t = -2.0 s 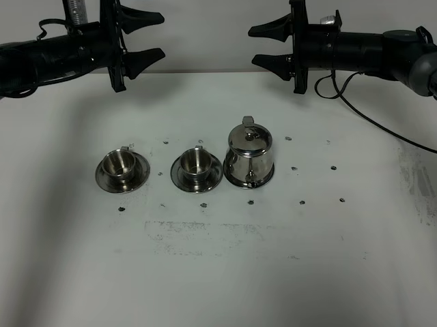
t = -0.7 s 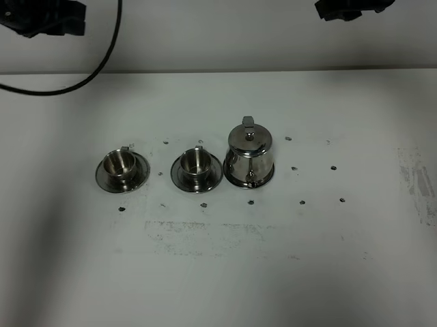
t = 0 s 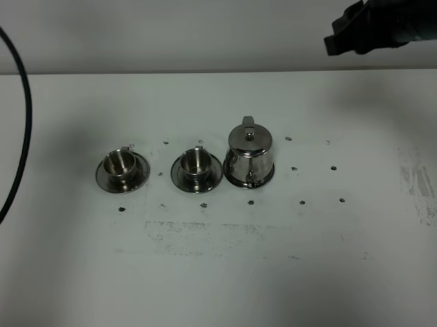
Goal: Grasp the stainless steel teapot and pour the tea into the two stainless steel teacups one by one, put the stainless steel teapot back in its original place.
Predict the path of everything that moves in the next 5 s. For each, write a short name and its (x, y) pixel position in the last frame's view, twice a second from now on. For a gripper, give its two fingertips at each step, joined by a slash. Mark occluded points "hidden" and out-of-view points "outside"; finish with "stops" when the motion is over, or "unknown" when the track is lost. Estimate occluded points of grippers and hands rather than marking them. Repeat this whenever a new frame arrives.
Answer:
right gripper: (337, 25)/(356, 48) (295, 53)/(313, 74) (283, 62)/(301, 83) (283, 64)/(301, 85) (283, 66)/(303, 87) (281, 65)/(305, 87) (251, 44)/(265, 69) (216, 63)/(228, 89) (216, 85)/(233, 106) (217, 92)/(235, 110) (219, 98)/(239, 113)

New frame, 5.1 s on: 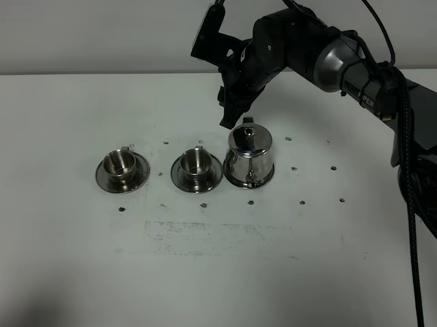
right gripper: (220, 99)/(240, 114) (229, 106)/(247, 121) (233, 111)/(250, 125) (237, 111)/(254, 124) (241, 111)/(256, 125) (233, 110)/(251, 123) (242, 112)/(259, 124) (252, 114)/(268, 126) (258, 122)/(274, 132) (268, 119)/(284, 128) (280, 112)/(298, 119)

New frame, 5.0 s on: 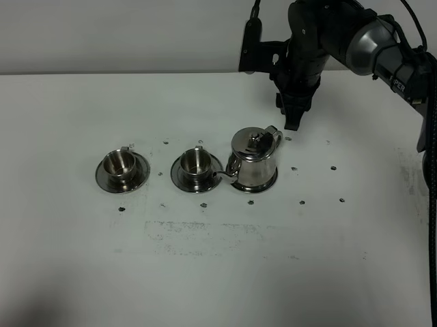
right gripper: (281, 111)/(299, 118) (266, 104)/(283, 112) (270, 117)/(289, 122) (276, 129)/(295, 131) (283, 137)/(302, 136) (289, 131)/(308, 130) (296, 106)/(313, 114) (316, 117)/(329, 133) (319, 142)/(329, 160) (312, 140)/(322, 159) (305, 136)/(314, 154)

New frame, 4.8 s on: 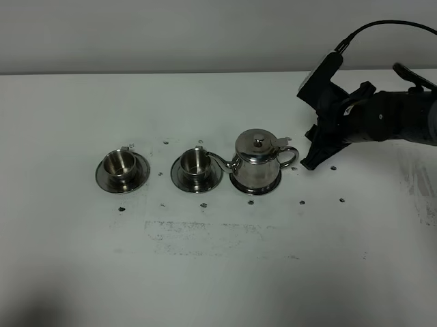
right gripper: (307, 135)/(317, 153) (302, 138)/(310, 156) (295, 148)/(306, 165) (294, 161)/(308, 177) (291, 173)/(307, 187) (289, 185)/(308, 196) (298, 173)/(319, 184) (294, 150)/(314, 160) (276, 164)/(300, 156) (267, 171)/(292, 159) (267, 174)/(295, 160)

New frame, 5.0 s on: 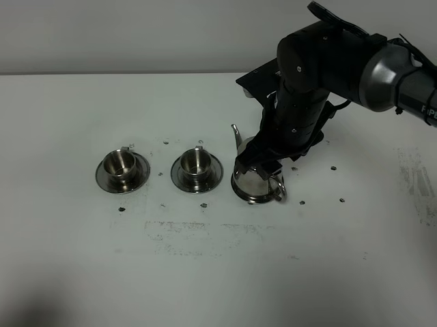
stainless steel teapot: (259, 166) (259, 166) (259, 166) (259, 166) (259, 166) (257, 165) (255, 162) (251, 141) (223, 134) (182, 121) (164, 105)
right gripper: (267, 174)/(295, 160) (267, 179)/(296, 163) (265, 183)/(294, 166) (264, 187)/(293, 171) (263, 188)/(289, 175) (265, 186)/(284, 176) (269, 183)/(279, 177) (269, 162)/(278, 157) (250, 151)/(257, 146) (215, 129)/(218, 124) (196, 106)/(198, 101)

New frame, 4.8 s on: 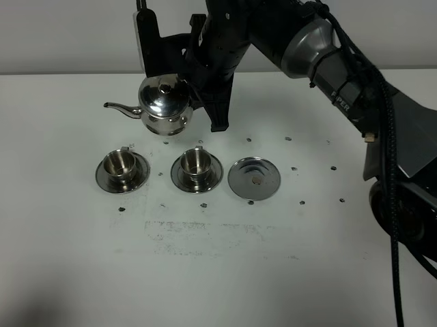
stainless steel teapot: (165, 106) (163, 104) (161, 104) (159, 108) (157, 112) (157, 113) (156, 115) (156, 116) (155, 113) (154, 109) (152, 106)
right gripper: (197, 108)/(200, 103) (193, 102)/(195, 97) (188, 97)/(189, 92) (184, 97)/(184, 91) (180, 96)/(180, 91) (178, 97)/(178, 91) (177, 97)/(177, 92) (176, 98)/(176, 93) (174, 94)/(174, 88) (172, 89)/(171, 84) (169, 86)/(169, 80)

